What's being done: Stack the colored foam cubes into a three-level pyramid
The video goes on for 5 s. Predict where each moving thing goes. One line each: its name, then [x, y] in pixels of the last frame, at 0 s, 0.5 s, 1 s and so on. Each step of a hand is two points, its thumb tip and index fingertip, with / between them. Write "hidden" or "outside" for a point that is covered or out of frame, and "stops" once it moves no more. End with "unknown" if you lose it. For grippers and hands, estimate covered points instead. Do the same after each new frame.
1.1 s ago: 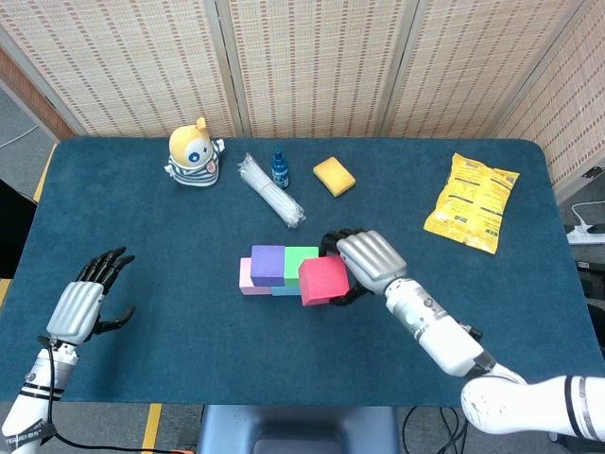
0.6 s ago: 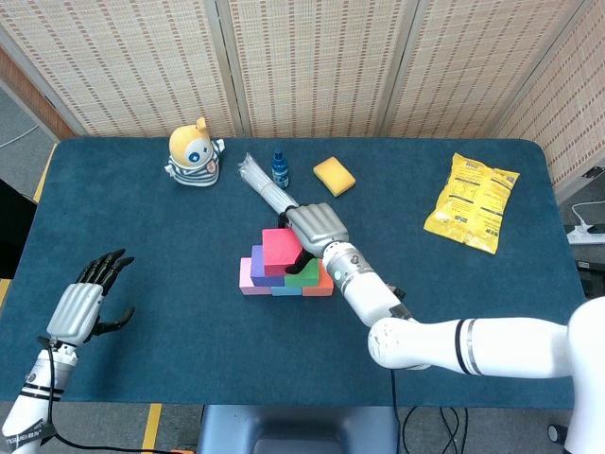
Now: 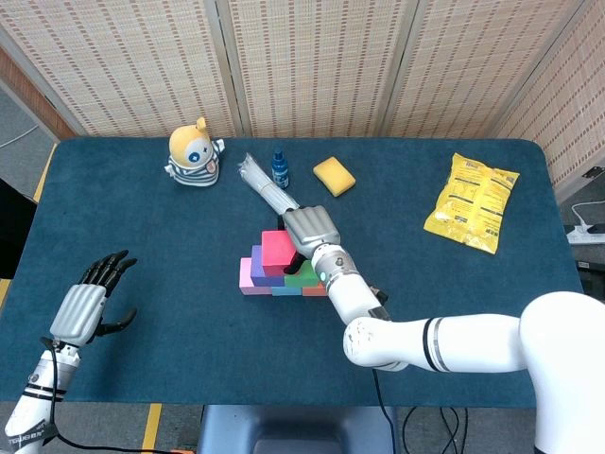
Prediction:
left robot hand: [135, 309]/[136, 260] [135, 310]/[136, 261] [135, 311]/[136, 261] [135, 311]/[136, 261] [135, 310]/[136, 259] [139, 307]/[141, 258] [161, 306]/[168, 267] [205, 311]/[207, 278] [223, 313]/[227, 277] [235, 314]/[238, 277] [236, 314]/[238, 275]
right robot hand: [285, 270]/[280, 228] [282, 272]/[276, 229] [283, 273]/[278, 229] [283, 274]/[276, 225] [285, 275]/[276, 215] [302, 274]/[291, 207] [349, 269]/[342, 205] [351, 273]/[344, 216] [341, 271]/[334, 217] [333, 271]/[325, 217] [333, 272]/[325, 217]

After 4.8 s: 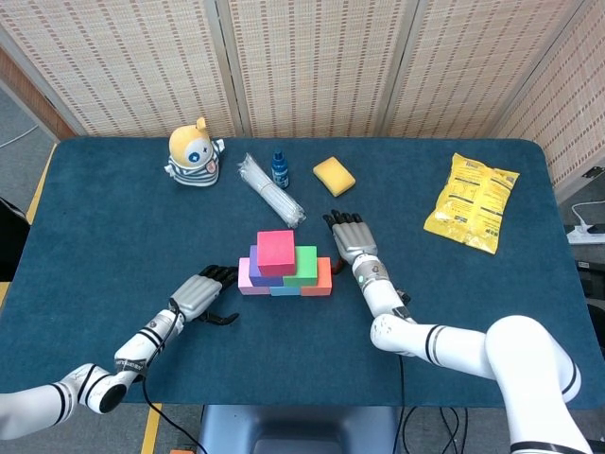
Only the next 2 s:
left robot hand: [238, 314]/[239, 275] [233, 313]/[236, 275] [205, 305]/[209, 264] [129, 304]/[127, 255] [76, 321]/[63, 270]
right robot hand: [332, 271]/[323, 217] [334, 273]/[327, 218] [354, 268]/[348, 210] [420, 279]/[426, 213] [477, 307]/[498, 237]

